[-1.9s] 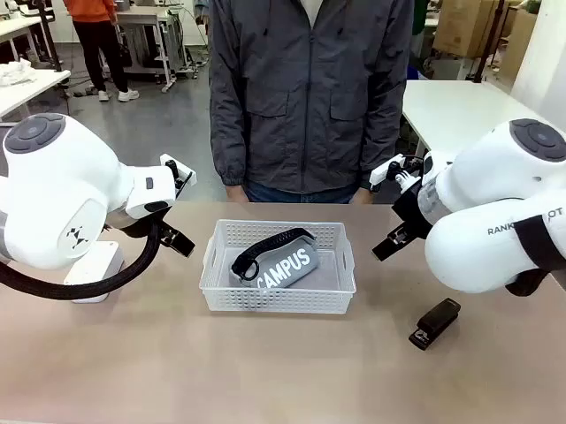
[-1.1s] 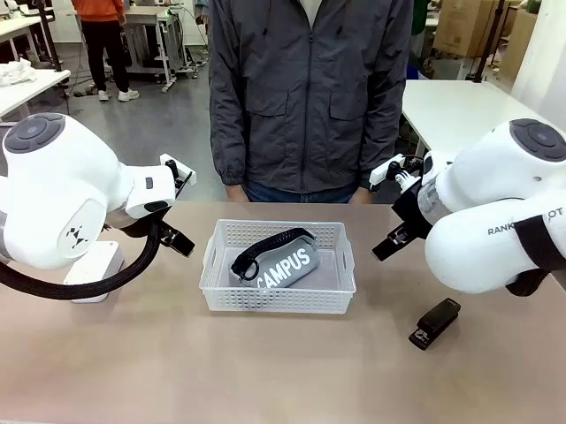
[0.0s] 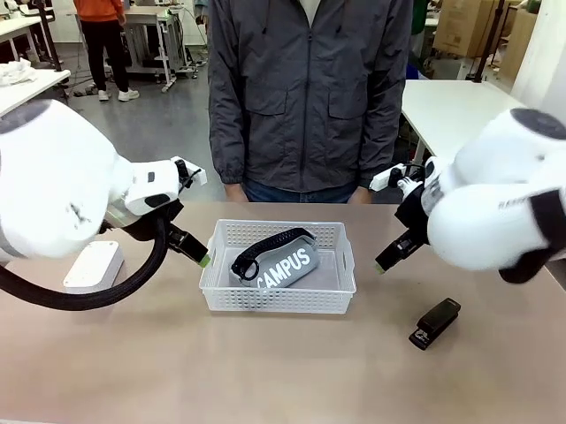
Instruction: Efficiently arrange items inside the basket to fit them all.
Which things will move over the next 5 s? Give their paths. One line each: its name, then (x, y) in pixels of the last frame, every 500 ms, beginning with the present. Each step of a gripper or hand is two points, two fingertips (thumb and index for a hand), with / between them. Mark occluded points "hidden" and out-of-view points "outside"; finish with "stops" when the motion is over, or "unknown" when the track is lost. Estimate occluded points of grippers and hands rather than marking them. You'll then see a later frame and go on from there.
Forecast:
grey CAMPUS pencil case: (275, 261) (275, 261) (275, 261) (282, 254) (322, 255) stops
hand on the left: (248, 205)/(241, 216) (250, 203)/(243, 214) (258, 201)/(249, 211) (275, 240)/(249, 254) (313, 245)/(304, 269) (251, 209)/(242, 220) (216, 203)/(209, 213) (210, 203)/(204, 214) (219, 203)/(213, 214) (230, 203)/(224, 214) (236, 203)/(230, 213)
hand on the right: (348, 206)/(355, 216) (345, 203)/(351, 214) (315, 181)/(314, 196) (295, 219)/(303, 233) (320, 218)/(331, 229) (341, 204)/(348, 214) (330, 203)/(337, 213) (325, 204)/(331, 214) (333, 204)/(339, 214) (344, 205)/(349, 215) (349, 205)/(354, 216)
robot's left gripper: (204, 263)/(176, 245) (135, 226)/(114, 233) outside outside outside outside outside outside (68, 231)/(30, 238) (91, 224)/(51, 219) (87, 227)/(47, 225)
robot's right gripper: (407, 251)/(378, 269) (454, 219)/(437, 197) outside outside stops

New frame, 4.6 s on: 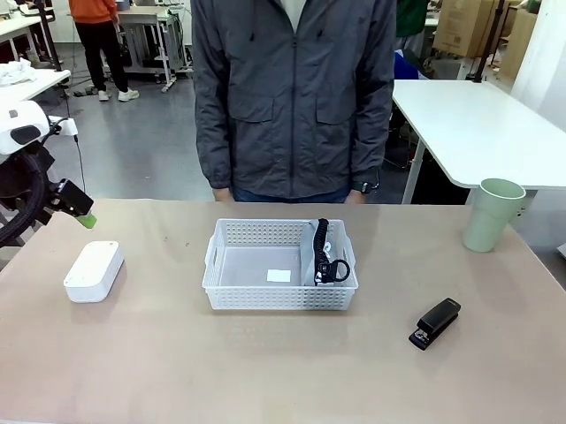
white power strip: (94, 271) (94, 271) (94, 271) (94, 271) (94, 271) (93, 271) (92, 271) (88, 268) (77, 246) (66, 225) (57, 209)
hand on the left: (233, 203)/(226, 214) (237, 203)/(231, 213) (242, 203)/(236, 213) stops
robot's left gripper: (91, 225)/(50, 221) (87, 229)/(47, 226) (97, 244)/(53, 242) (113, 263)/(71, 260) (118, 262)/(77, 260) (116, 264)/(74, 264) (116, 270)/(74, 269) (104, 278)/(87, 278) (105, 277)/(88, 276) (113, 239)/(81, 244) (79, 210)/(51, 215)

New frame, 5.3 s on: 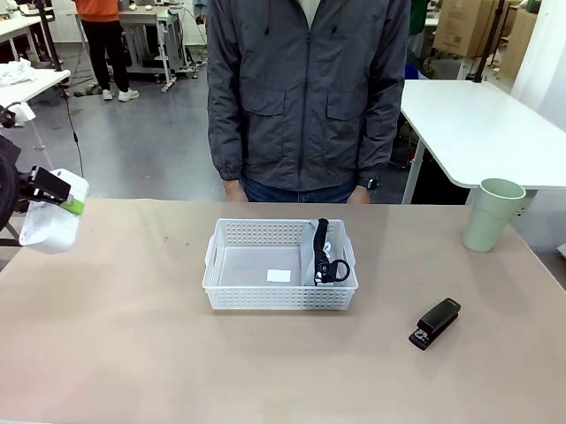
white power strip: (54, 212) (65, 209) (180, 185) (225, 218) (260, 250) (258, 267) (258, 267) (258, 267) (258, 268) (258, 268) (270, 265)
hand on the left: (247, 202)/(241, 212) (247, 202)/(241, 212) (246, 202)/(240, 212) (245, 202)/(239, 212) (245, 202)/(239, 212) (244, 202)/(238, 212) (244, 202)/(237, 212) (243, 202)/(237, 212) (245, 202)/(238, 212) (252, 208)/(247, 221) (267, 234)/(254, 253)
hand on the right: (347, 203)/(353, 214) (347, 203)/(353, 214) (347, 203)/(353, 214) (346, 203)/(352, 214) (345, 203)/(351, 214) (345, 203)/(350, 214) (344, 203)/(349, 214) (343, 203)/(348, 214) (334, 202)/(339, 212) (287, 192)/(289, 204) (277, 218)/(288, 239)
robot's left gripper: (79, 211)/(51, 216) (89, 211)/(61, 214) (204, 194)/(182, 186) (281, 233)/(264, 218) (274, 259)/(257, 242) (272, 283)/(256, 264) (272, 281)/(254, 261) (273, 276)/(253, 253) (262, 220)/(240, 204) (106, 166)/(83, 179) outside

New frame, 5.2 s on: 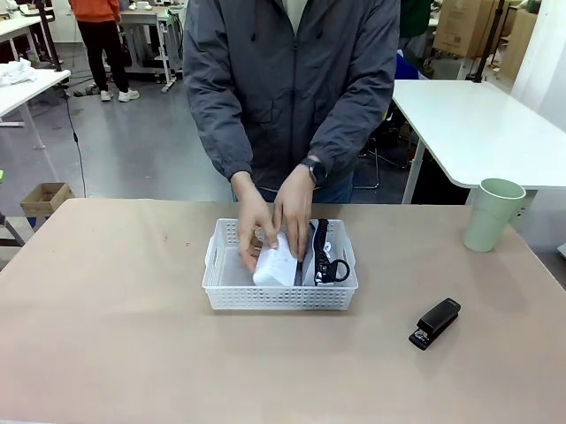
white power strip: (276, 263) (292, 263) stops
hand on the left: (274, 246)/(256, 268) (289, 222)/(272, 243) (255, 212)/(243, 228) (210, 205)/(203, 215) (205, 203)/(199, 213) (209, 202)/(202, 211) (225, 201)/(218, 211) (250, 202)/(243, 212) (259, 202)/(250, 211) (248, 202)/(241, 213) (244, 203)/(238, 213)
hand on the right: (277, 232)/(294, 257) (318, 193)/(319, 204) (320, 192)/(321, 201) (312, 201)/(317, 211) (313, 203)/(319, 213) (311, 204)/(317, 213) (322, 204)/(328, 214) (349, 204)/(355, 214) (365, 205)/(370, 215) (355, 205)/(360, 216) (349, 204)/(355, 215)
robot's left gripper: outside/(0, 219) outside stops
robot's right gripper: outside outside outside outside outside/(564, 206) (497, 283)/(452, 278) (476, 288)/(428, 292) (486, 278)/(436, 279) (482, 282)/(432, 284) (469, 293)/(434, 299) (439, 288)/(435, 316)

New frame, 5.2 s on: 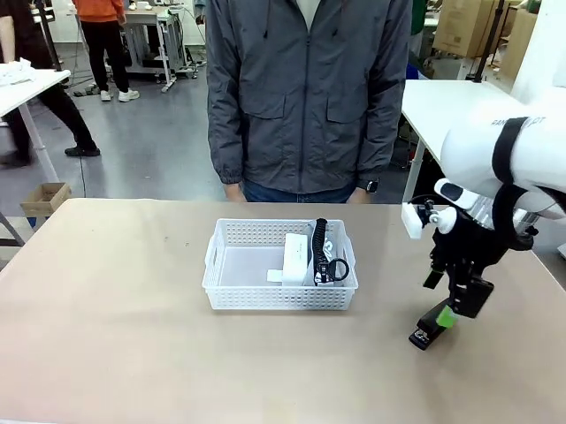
black stapler: (435, 323) (435, 323) (435, 323) (435, 323) (435, 323) (435, 323) (435, 323) (434, 323) (432, 320) (436, 309) (449, 280)
robot's right gripper: (427, 290)/(440, 324) (425, 289)/(455, 326) (424, 285)/(452, 322) (415, 297)/(449, 331) (413, 304)/(451, 334) (417, 307)/(455, 337) (422, 319)/(445, 337) (421, 318)/(442, 335) (425, 319)/(440, 331) (428, 316)/(440, 329) (451, 280)/(452, 294)

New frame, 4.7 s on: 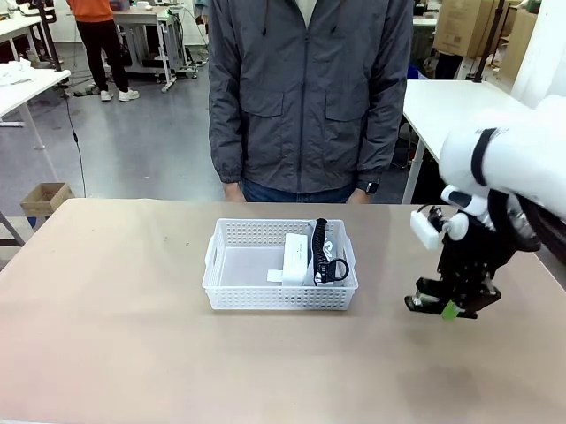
black stapler: (440, 300) (455, 266) (455, 269) (413, 238) (354, 216) (287, 216) (257, 242) (255, 270) (257, 273) (256, 278) (255, 280)
robot's right gripper: (435, 306)/(443, 320) (455, 271)/(456, 284) (454, 272)/(454, 285) (428, 247)/(425, 259) (356, 221)/(354, 231) (280, 208)/(277, 218) (254, 255)/(252, 266) (259, 272)/(258, 282) (259, 277)/(259, 287) (259, 265)/(261, 291) (260, 267)/(264, 291)

